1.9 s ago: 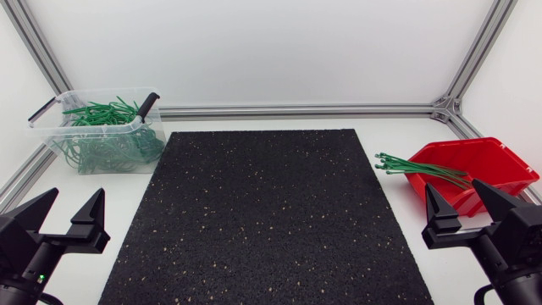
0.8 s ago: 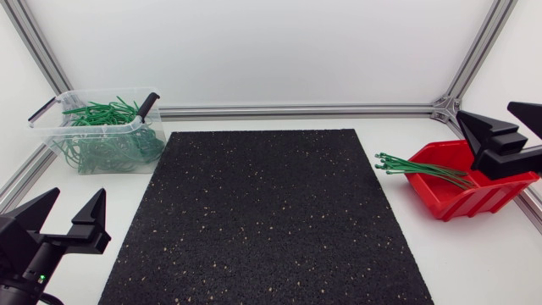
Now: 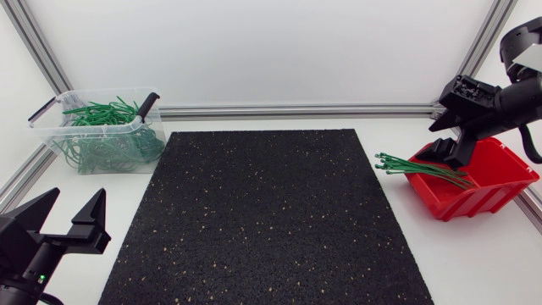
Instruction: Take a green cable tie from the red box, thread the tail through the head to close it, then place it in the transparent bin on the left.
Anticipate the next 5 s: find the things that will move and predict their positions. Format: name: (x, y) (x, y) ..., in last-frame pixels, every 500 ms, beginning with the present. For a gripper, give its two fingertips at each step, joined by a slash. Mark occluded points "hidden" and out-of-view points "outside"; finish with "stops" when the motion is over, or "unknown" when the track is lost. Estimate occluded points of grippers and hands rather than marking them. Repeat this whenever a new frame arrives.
green cable tie: (429, 175) (429, 175) (433, 178) (439, 182) (442, 186) (440, 185) (437, 183) (437, 183) (437, 183) (439, 185) (441, 188)
green cable tie: (428, 173) (428, 173) (432, 177) (437, 182) (441, 185) (438, 183) (435, 180) (435, 180) (435, 180) (438, 182) (440, 185)
green cable tie: (426, 172) (426, 172) (429, 176) (432, 181) (434, 184) (433, 183) (433, 180) (433, 180) (433, 180) (432, 178) (431, 175)
right gripper: (416, 156)/(429, 129) (409, 192)/(408, 162) (406, 205)/(404, 173) (413, 215)/(411, 180) (424, 223)/(420, 187) (418, 229)/(412, 193) (420, 219)/(416, 185) (420, 220)/(417, 186) (424, 230)/(420, 193) (424, 232)/(419, 195) (423, 234)/(418, 197)

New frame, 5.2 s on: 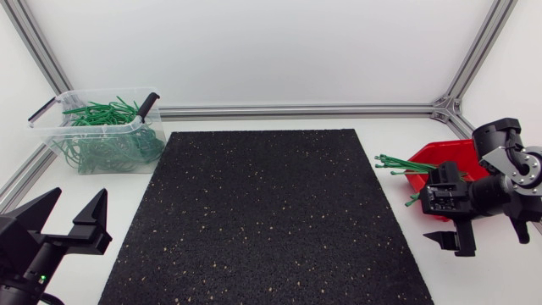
green cable tie: (441, 189) (440, 187) (439, 186) (439, 186) (438, 185) (438, 184) (439, 186) (445, 191) (450, 194) (452, 200) (454, 197)
right gripper: (423, 235)/(418, 198) (418, 228)/(413, 193) (415, 223)/(410, 189) (418, 229)/(412, 193) (419, 228)/(413, 192) (418, 223)/(413, 188) (418, 218)/(413, 184) (422, 239)/(415, 202) (438, 233)/(434, 194) (437, 252)/(430, 213) (436, 241)/(432, 207)

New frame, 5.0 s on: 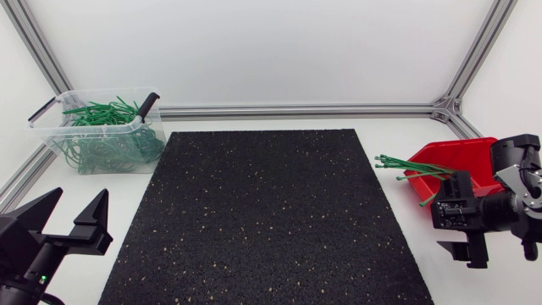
green cable tie: (454, 197) (455, 196) (456, 195) (457, 192) (452, 181) (426, 162) (380, 163) (330, 194) (286, 219) (256, 230) (235, 231)
green cable tie: (444, 191) (444, 191) (445, 191) (448, 194) (451, 199) stops
left gripper: (61, 188)/(107, 189) (61, 188)/(107, 189) (61, 188)/(107, 189) (61, 188)/(107, 189) (61, 188)/(107, 189) (61, 188)/(107, 189) (65, 189)/(110, 190) (76, 192)/(117, 192) (95, 187)/(133, 188) (148, 184)/(175, 193) (196, 192)/(210, 212)
right gripper: (436, 241)/(432, 207) (438, 230)/(435, 207) (440, 219)/(438, 208) (441, 207)/(440, 203) (436, 178)/(435, 175) (423, 131)/(423, 127) (393, 116)/(392, 112) (334, 136)/(332, 132) (280, 157)/(279, 153) (241, 171)/(239, 167) (220, 172)/(217, 169)

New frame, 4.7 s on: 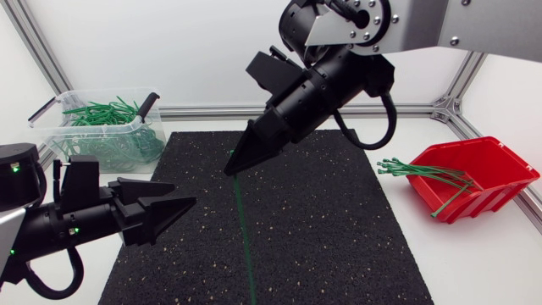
green cable tie: (245, 233) (228, 230) (227, 228) (230, 230) (231, 228) (231, 226) (232, 224) (235, 224) stops
left gripper: (174, 186)/(196, 200) (211, 196)/(220, 220) (222, 188)/(229, 201) (227, 190)/(228, 192) (228, 187)/(229, 190) (227, 185)/(228, 188) (226, 182)/(227, 185) (226, 175)/(226, 177) stops
right gripper: (226, 175)/(224, 171) (215, 171)/(213, 168) (213, 168)/(211, 164) (216, 172)/(213, 169) (241, 197)/(238, 192) (235, 203)/(232, 199) (231, 209)/(228, 206) (242, 211)/(239, 208) (239, 213)/(235, 209) (237, 211)/(234, 207) (233, 199)/(230, 195)

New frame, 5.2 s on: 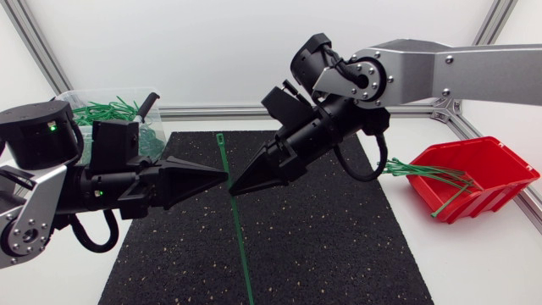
left gripper: (229, 175)/(229, 177) (228, 175)/(229, 179) (229, 164)/(231, 169) (230, 159)/(231, 163) (232, 161)/(232, 164) (231, 162)/(231, 164) (232, 156)/(232, 158) (233, 148)/(233, 150) (234, 143)/(234, 145) (235, 139)/(235, 142) (228, 132)/(228, 134)
right gripper: (232, 195)/(229, 191) (230, 193)/(228, 190) (233, 202)/(230, 198) (234, 202)/(231, 199) (234, 203)/(231, 200) (246, 211)/(243, 207) (255, 200)/(252, 185) (261, 185)/(260, 154) (257, 187)/(250, 151) (244, 201)/(228, 167) (236, 255)/(218, 231)

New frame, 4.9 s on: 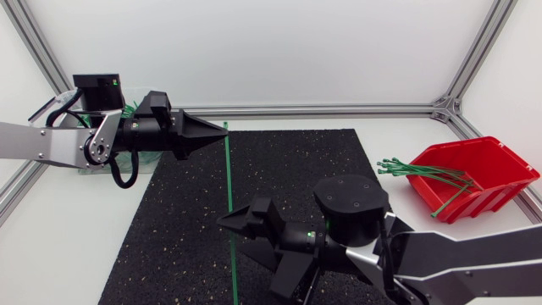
green cable tie: (231, 215) (231, 215) (235, 217) (236, 220) (242, 231) (238, 242) (236, 246) (249, 242) (262, 239) stops
left gripper: (228, 132)/(228, 134) (228, 132)/(228, 134) (231, 134)/(231, 136) (235, 144)/(235, 147) (237, 162)/(237, 165) (241, 176)/(241, 178) (245, 180)/(245, 183) (249, 176)/(249, 180) (252, 172)/(252, 177) stops
right gripper: (236, 247)/(217, 221) (236, 284)/(224, 270) (236, 286)/(231, 279) (221, 270)/(220, 268) (226, 274)/(226, 271) (222, 271)/(221, 267) (221, 255)/(219, 248) (237, 228)/(234, 219) (253, 202)/(249, 190) (258, 195)/(253, 183) (255, 201)/(251, 189)

